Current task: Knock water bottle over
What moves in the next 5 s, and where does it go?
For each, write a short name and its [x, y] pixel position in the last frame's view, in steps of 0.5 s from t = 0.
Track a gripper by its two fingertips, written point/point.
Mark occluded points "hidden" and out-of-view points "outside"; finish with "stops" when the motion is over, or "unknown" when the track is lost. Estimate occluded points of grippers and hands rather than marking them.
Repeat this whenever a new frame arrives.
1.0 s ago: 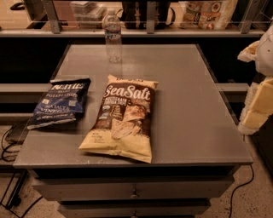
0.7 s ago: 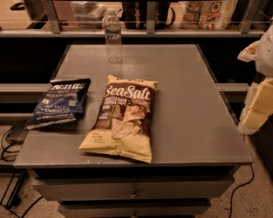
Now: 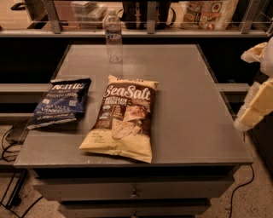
robot gripper with yellow fingers: [239, 127]/[243, 57] [209, 107]/[225, 47] [179, 82]/[206, 29] [171, 80]/[197, 28] [150, 72]/[175, 26] [130, 63]/[154, 23] [111, 56]/[135, 22] [109, 55]/[134, 23] [106, 52]/[132, 26] [104, 45]/[131, 23] [102, 40]/[125, 22]

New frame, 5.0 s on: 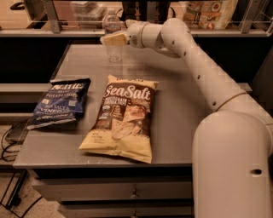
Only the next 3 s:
clear plastic water bottle: [113, 36] [114, 33] [122, 32] [133, 31] [142, 39] [150, 52] [157, 67]
robot gripper with yellow fingers: [102, 40]/[125, 22] [104, 34]/[113, 25] [113, 33]/[118, 27] [124, 35]/[128, 28] [134, 45]/[137, 37] [142, 58]/[144, 49] [148, 75]/[150, 65]

